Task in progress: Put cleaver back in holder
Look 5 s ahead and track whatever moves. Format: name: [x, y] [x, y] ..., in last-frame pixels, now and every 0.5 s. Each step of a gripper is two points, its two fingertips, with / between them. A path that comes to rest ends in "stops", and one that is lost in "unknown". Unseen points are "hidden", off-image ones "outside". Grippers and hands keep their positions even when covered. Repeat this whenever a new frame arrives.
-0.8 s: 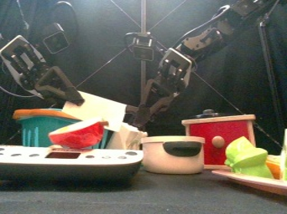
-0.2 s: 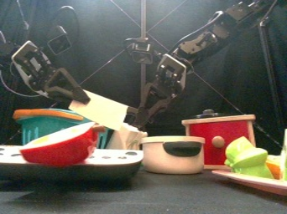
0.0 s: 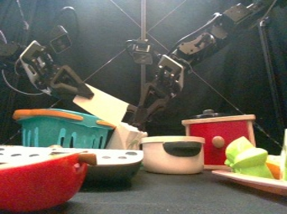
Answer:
toy cleaver with black handle: [108, 106] [98, 94] [104, 86] [111, 79] [120, 77] [131, 91] [134, 97] [137, 105] [140, 109] stops
red toy apple half: [34, 181] [36, 181] [33, 174] [34, 178] [34, 180] [31, 178] [31, 178] [31, 180] stops
left gripper: [93, 96]/[90, 97] [96, 76]/[88, 86] [93, 66]/[88, 77] [90, 64]/[87, 75] [85, 63]/[84, 72] [79, 63]/[78, 73] [78, 65]/[78, 75] [77, 67]/[77, 76] stops
right gripper: [137, 124]/[133, 120] [125, 108]/[123, 104] [132, 97]/[130, 93] [135, 85]/[133, 81] [140, 77]/[137, 74] [148, 86]/[143, 83] [149, 90]/[145, 88] [152, 96]/[148, 94] [155, 99]/[150, 98] stops

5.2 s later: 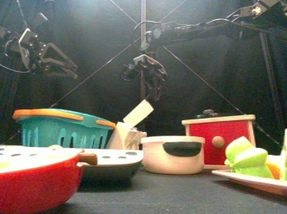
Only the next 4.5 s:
toy cleaver with black handle: [142, 110] [139, 113] [138, 113] [137, 114] [135, 114] [136, 115] [136, 114] [132, 115] [118, 132] [118, 132]
right gripper: [156, 101]/[152, 100] [154, 104]/[149, 102] [152, 104]/[148, 103] [151, 105]/[146, 104] [149, 106]/[145, 105] [150, 106]/[145, 105] [149, 105]/[145, 104] [144, 106]/[139, 105] [141, 104]/[132, 101] [141, 102]/[131, 99]

